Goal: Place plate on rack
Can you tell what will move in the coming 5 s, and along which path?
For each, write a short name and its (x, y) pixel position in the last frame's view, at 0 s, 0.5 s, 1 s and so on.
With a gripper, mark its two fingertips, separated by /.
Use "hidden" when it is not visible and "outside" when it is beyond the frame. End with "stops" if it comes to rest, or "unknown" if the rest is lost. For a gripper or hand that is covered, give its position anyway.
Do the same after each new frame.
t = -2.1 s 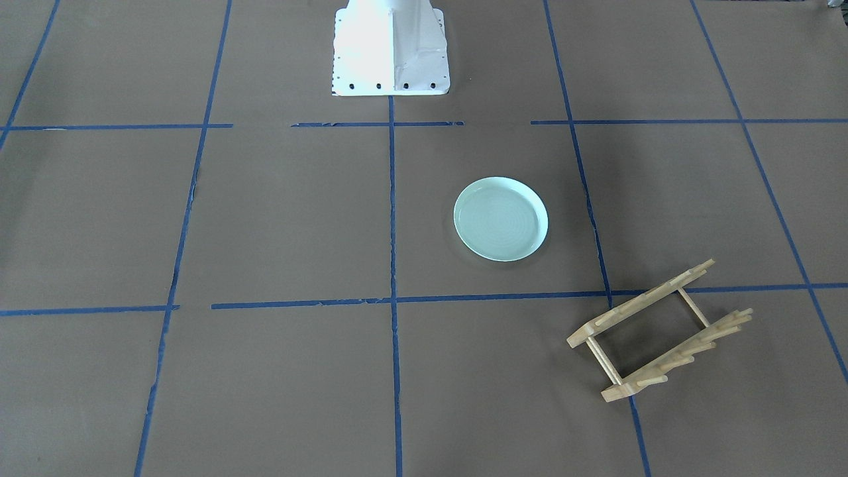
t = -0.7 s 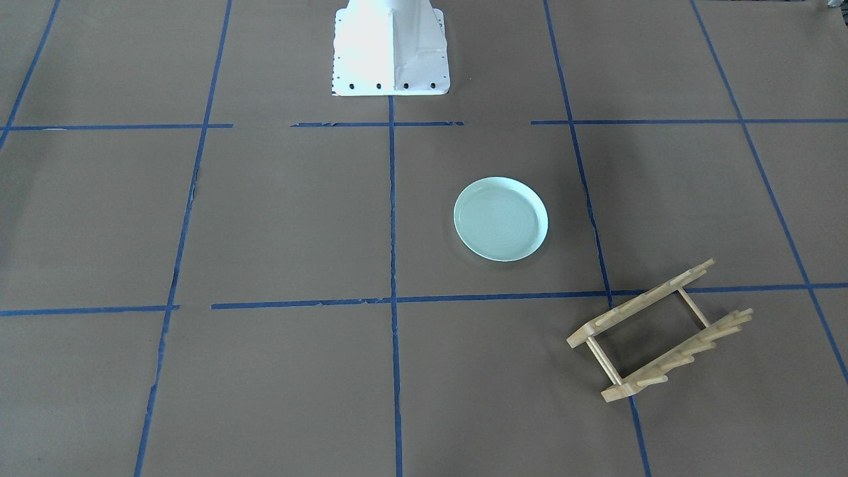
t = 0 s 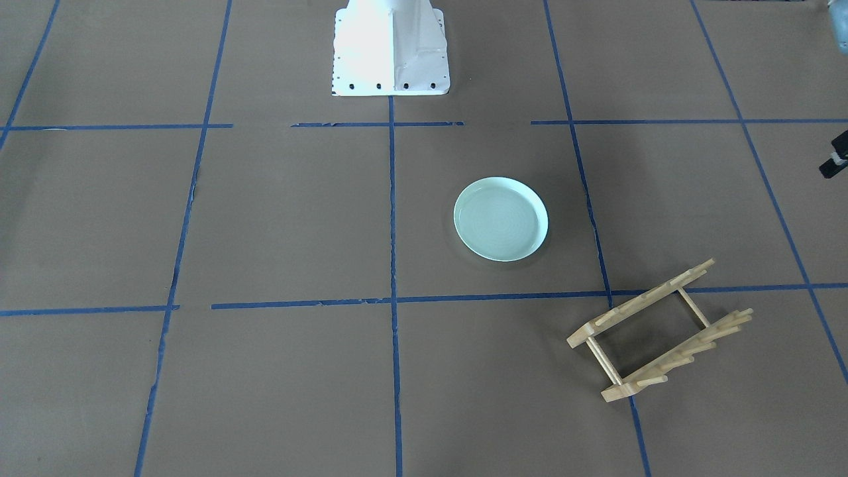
pale green plate: (501, 219) (501, 219) (501, 219) (501, 219) (501, 219) (501, 219) (505, 226) (508, 233) (520, 245) (564, 269) (652, 302)
robot's left gripper: outside/(824, 175) (733, 186)/(689, 190) (595, 192)/(552, 205) (530, 210)/(488, 225) (499, 228)/(458, 243) (489, 237)/(453, 250) (486, 242)/(459, 251) (473, 247)/(471, 247) (471, 245)/(470, 246) (518, 259)/(516, 259) (634, 270)/(633, 270)

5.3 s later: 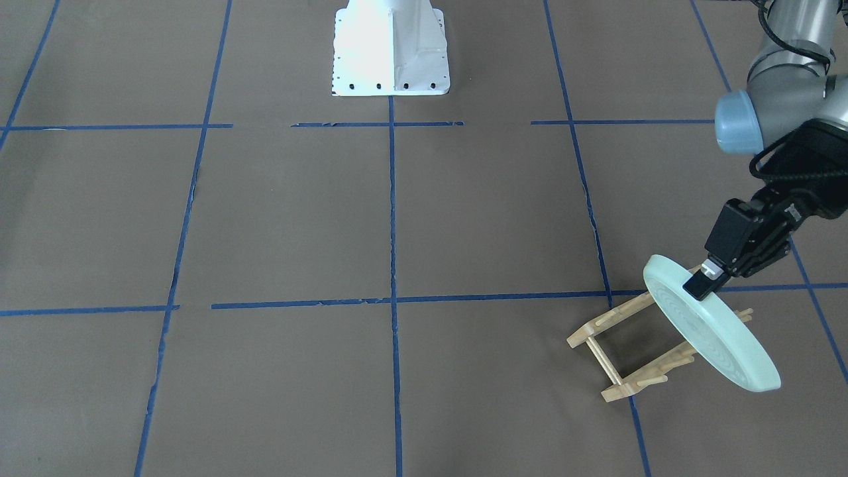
pale green plate: (712, 323) (702, 328) (692, 333) (683, 336) (674, 336) (665, 336) (660, 337) (659, 339) (657, 338) stops
robot's left gripper: (691, 296)/(690, 295) (704, 309)/(703, 309) (680, 303)/(679, 302) (673, 304)/(673, 303) (662, 305)/(662, 304) (654, 309)/(653, 309) (648, 312)/(647, 312) (647, 315)/(647, 315) (643, 317)/(642, 316) (649, 318)/(634, 307) (685, 310)/(661, 286)

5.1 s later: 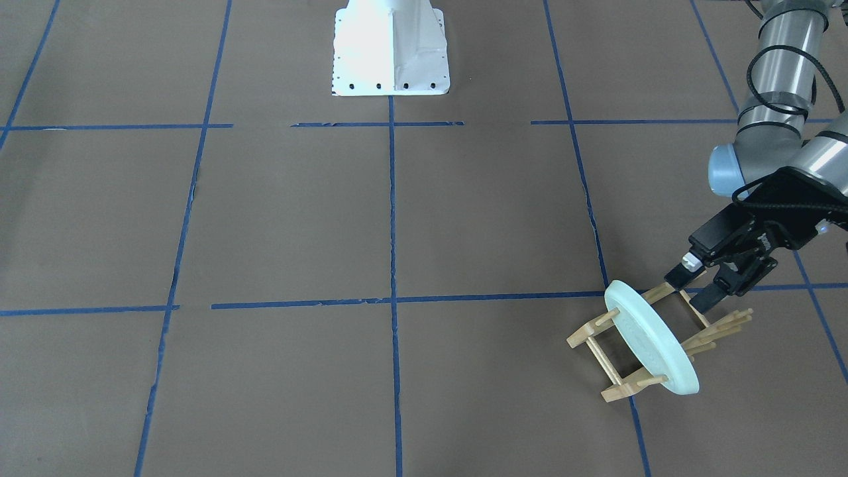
robot's left gripper: (694, 309)/(670, 286) (776, 313)/(732, 296) outside/(824, 275) outside outside outside outside stops

